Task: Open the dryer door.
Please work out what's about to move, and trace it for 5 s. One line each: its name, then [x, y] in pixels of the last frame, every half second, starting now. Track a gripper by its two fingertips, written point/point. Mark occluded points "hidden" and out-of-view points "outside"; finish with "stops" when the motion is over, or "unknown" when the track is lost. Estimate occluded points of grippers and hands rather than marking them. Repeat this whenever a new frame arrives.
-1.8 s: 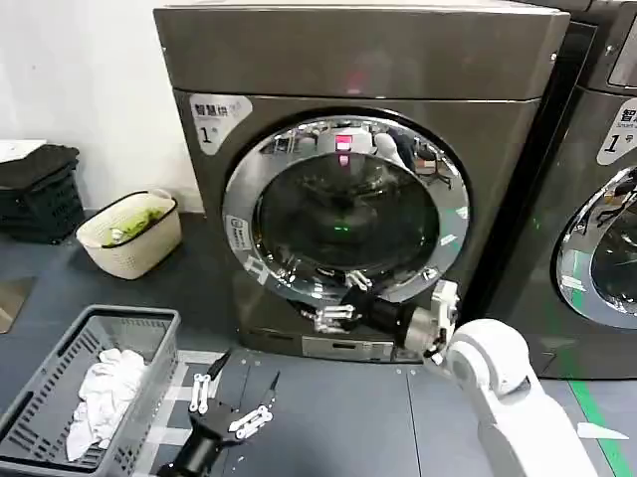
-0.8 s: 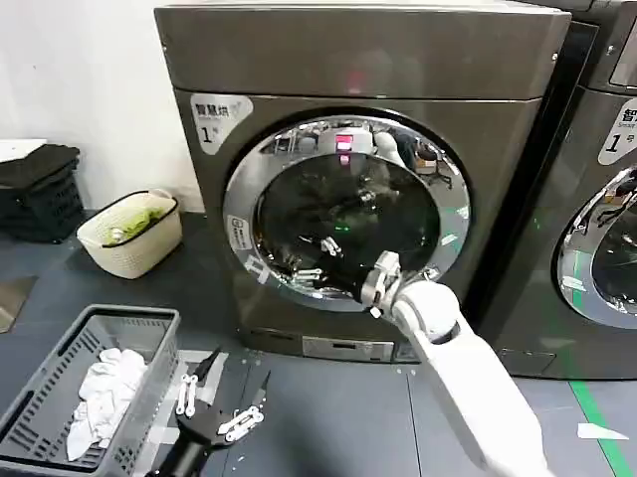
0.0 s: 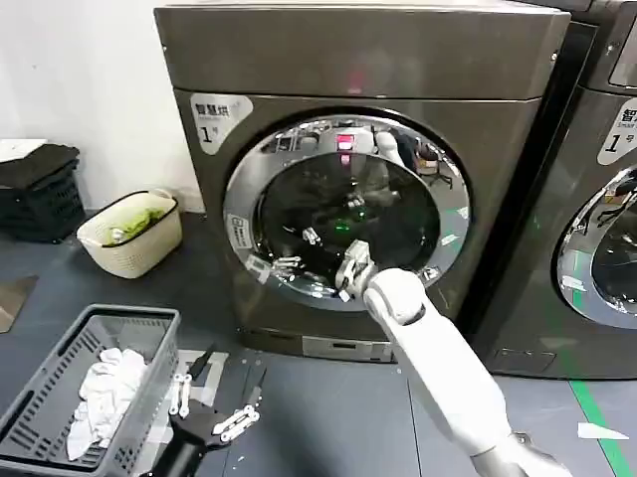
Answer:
round chrome-rimmed glass dryer door: [346, 212] [346, 212] [346, 212] [346, 212] [344, 217] [342, 226] [341, 239] [345, 255] [356, 275] [367, 291] [377, 302]
robot's left gripper: [217, 361]/[261, 382] [213, 359]/[258, 380] [211, 359]/[256, 379] [210, 360]/[255, 380] [208, 360]/[253, 380] [197, 356]/[242, 375] [184, 339]/[225, 359] [154, 314]/[193, 336] [147, 300]/[184, 323] [195, 296]/[225, 323] [254, 289]/[280, 320]
robot's right gripper: [244, 252]/[267, 227] [236, 251]/[259, 227] [230, 252]/[253, 228] [222, 261]/[243, 235] [213, 278]/[230, 248] [205, 303]/[219, 267] [229, 335]/[234, 292] [266, 382]/[256, 331] [306, 423]/[286, 365] [357, 440]/[337, 378] [421, 424]/[414, 361]

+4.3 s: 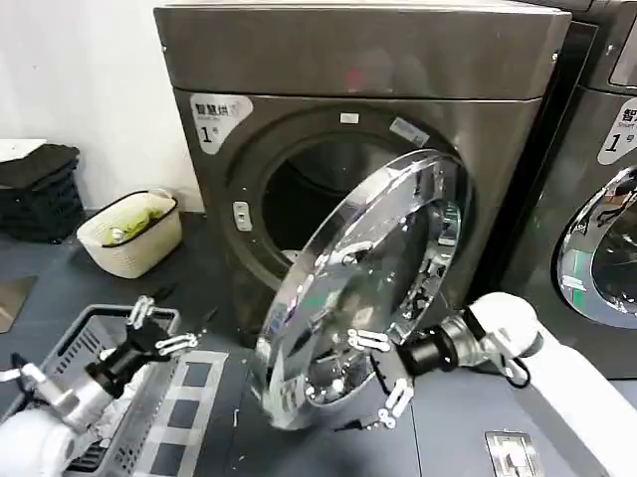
round chrome-rimmed glass dryer door: [362, 287] [373, 298] [384, 308] [389, 312] [446, 325] [535, 328] [574, 312] [585, 286] [585, 283] [584, 286] [583, 290]
robot's left gripper: [175, 298]/[207, 323] [229, 289]/[256, 318] [289, 296]/[314, 329] [327, 300]/[351, 335] [377, 304]/[399, 343] [432, 298]/[456, 339] [482, 290]/[508, 331] [513, 275]/[541, 316] [507, 295]/[535, 336] [423, 322]/[450, 360] [308, 320]/[337, 348]
robot's right gripper: [333, 439]/[311, 377] [397, 434]/[383, 370] [462, 385]/[477, 332] [601, 327]/outside outside outside outside stops

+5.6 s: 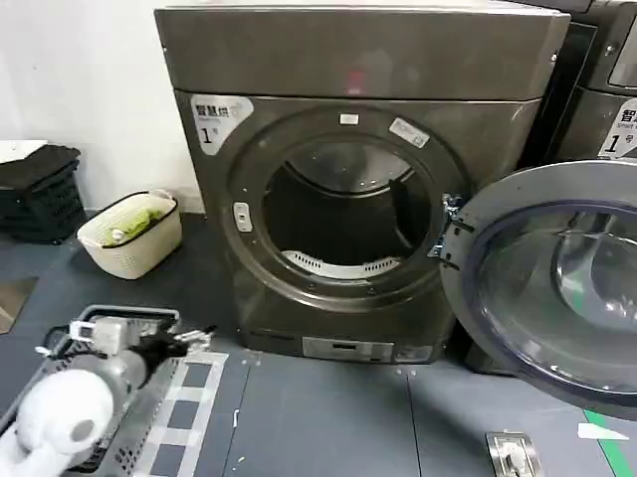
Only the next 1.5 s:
robot's left gripper: [190, 331]/[225, 339] [97, 365]/[138, 361] [62, 406]/[106, 393] [65, 411]/[108, 397]

